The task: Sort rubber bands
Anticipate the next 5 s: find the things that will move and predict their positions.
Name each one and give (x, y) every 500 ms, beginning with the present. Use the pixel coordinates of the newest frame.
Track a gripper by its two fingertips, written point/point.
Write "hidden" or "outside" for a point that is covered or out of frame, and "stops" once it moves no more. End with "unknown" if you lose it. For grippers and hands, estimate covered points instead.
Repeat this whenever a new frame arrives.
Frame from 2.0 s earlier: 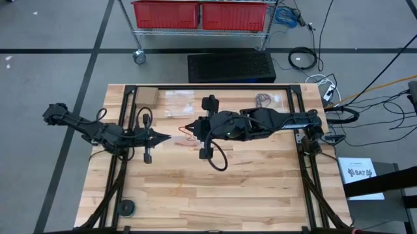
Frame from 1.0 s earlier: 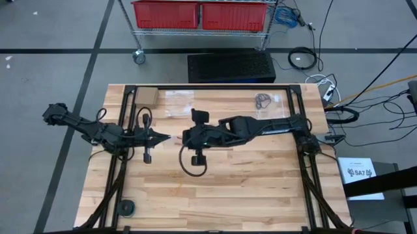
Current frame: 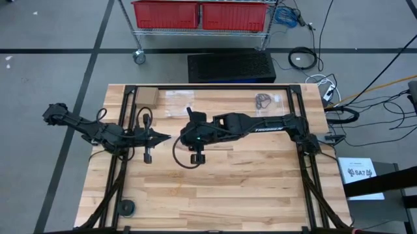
clear zip bag of red rubber bands: (184, 140) (186, 142) (186, 142) (188, 143) (196, 146) (208, 156) (220, 166) (223, 168) (221, 165) stops
red rubber band: hidden (188, 145) (186, 145) (188, 146) (193, 149) (206, 154) (218, 159) (222, 159) (219, 156) stops
robot's left gripper: (171, 137)/(171, 137) (172, 138)/(172, 138) (173, 138)/(173, 138) (173, 139)/(173, 139) (185, 141)/(185, 141) (208, 157)/(208, 157) (216, 170)/(215, 173) (216, 157)/(216, 162) (208, 155)/(208, 155) (204, 164)/(204, 164) (213, 150)/(213, 150)
robot's right gripper: (184, 143)/(184, 139) (195, 143)/(195, 136) (210, 148)/(210, 148) (214, 158)/(214, 158) (226, 157)/(226, 157) (228, 161)/(228, 161) (239, 171)/(239, 171) (242, 179)/(242, 179) (241, 177)/(241, 177) (240, 149)/(240, 149) (232, 168)/(232, 168)

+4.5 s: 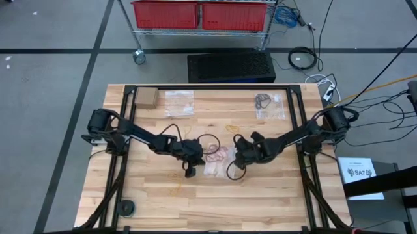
red rubber band: (216, 153) (216, 155) (216, 157) (216, 158) (217, 160) (217, 161) (217, 163) (217, 164) (216, 165) (215, 166) (212, 168)
robot's left gripper: (204, 164)/(204, 164) (213, 150)/(213, 150) (211, 147)/(211, 147) (208, 157)/(208, 157) (215, 149)/(215, 149) (212, 150)/(212, 150) (210, 165)/(210, 165) (211, 152)/(211, 152) (207, 151)/(207, 151) (208, 137)/(208, 137) (207, 135)/(207, 136)
robot's right gripper: (240, 149)/(240, 149) (232, 168)/(232, 168) (234, 180)/(234, 180) (245, 167)/(245, 167) (231, 187)/(231, 187) (235, 184)/(235, 184) (246, 163)/(246, 163) (238, 150)/(238, 150) (232, 153)/(236, 148) (228, 151)/(228, 151) (221, 149)/(221, 149)

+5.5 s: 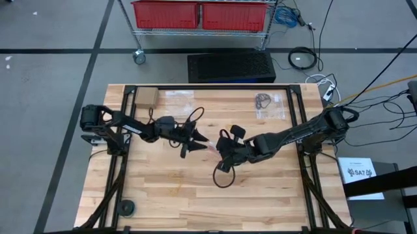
clear zip bag of red rubber bands: (222, 153) (220, 152) (218, 152) (217, 152) (216, 151) (214, 151) (209, 151) (207, 149) stops
red rubber band: (216, 153) (214, 153) (212, 155) (212, 154) (211, 154) (210, 154) (206, 154) (204, 151) stops
robot's right gripper: (218, 146)/(218, 146) (217, 146)/(217, 146) (216, 147)/(217, 146) (211, 147)/(213, 141) (211, 146)/(212, 142) (213, 144)/(214, 144) (221, 147)/(221, 147) (229, 153)/(229, 152) (235, 154)/(235, 154) (238, 154)/(239, 153) (233, 152)/(236, 146)

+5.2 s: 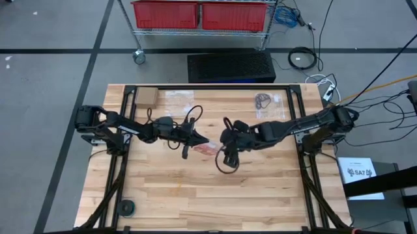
clear zip bag of red rubber bands: (207, 147) (207, 146) (212, 134) (217, 112) (224, 100) (224, 103) (225, 107) stops
red rubber band: (206, 149) (206, 149) (208, 138) (211, 120) hidden hidden (218, 108) stops
robot's left gripper: (209, 141)/(209, 141) (209, 140)/(209, 140) (208, 130)/(208, 131) (207, 121)/(207, 126) (196, 115)/(198, 120) (189, 111)/(191, 116) (175, 103)/(178, 108) (174, 110)/(176, 114) (174, 110)/(176, 114) (176, 112)/(176, 112) (178, 111)/(178, 111)
robot's right gripper: (222, 150)/(225, 142) (217, 146)/(219, 139) (216, 135)/(216, 135) (214, 106)/(214, 106) (212, 98)/(212, 98) (221, 94)/(221, 94) (234, 100)/(235, 100) (225, 94)/(230, 89) (225, 99)/(229, 92) (221, 110)/(224, 103) (221, 123)/(223, 115)

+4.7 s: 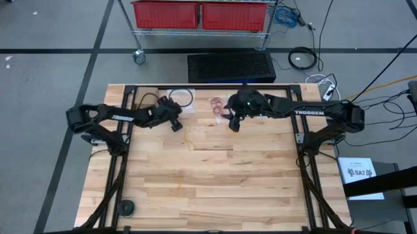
empty clear zip bag: (181, 101) (181, 101) (180, 100) (182, 102) (190, 110) (199, 119) (201, 122) (204, 125) (207, 127) stops
robot's left gripper: (178, 111)/(178, 111) (178, 114)/(179, 117) (177, 109)/(180, 114) (179, 113)/(180, 113) (185, 116)/(185, 116) (190, 119)/(190, 119) (192, 122)/(192, 122) (193, 125)/(193, 125) (196, 127)/(196, 127) stops
robot's right gripper: (221, 115)/(223, 108) (220, 124)/(222, 115) (220, 123)/(222, 115) (220, 124)/(222, 115) (222, 131)/(223, 122) (216, 137)/(217, 127) (214, 136)/(215, 127) (211, 132)/(213, 123) (208, 134)/(210, 125) (203, 134)/(204, 125) (203, 129)/(204, 123)

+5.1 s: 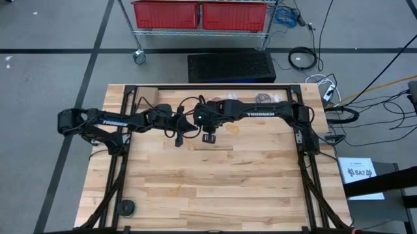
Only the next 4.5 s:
robot's left gripper: (197, 129)/(197, 129) (197, 123)/(197, 127) (192, 120)/(192, 127) (190, 122)/(189, 130) (194, 124)/(193, 131) stops
robot's right gripper: (204, 128)/(204, 125) (205, 128)/(205, 128) (208, 131)/(208, 131) (219, 131)/(219, 131) (219, 133)/(219, 133) (219, 133)/(219, 133) (220, 134)/(220, 134) (214, 129)/(217, 122) (202, 128)/(204, 120) (197, 126)/(199, 121)

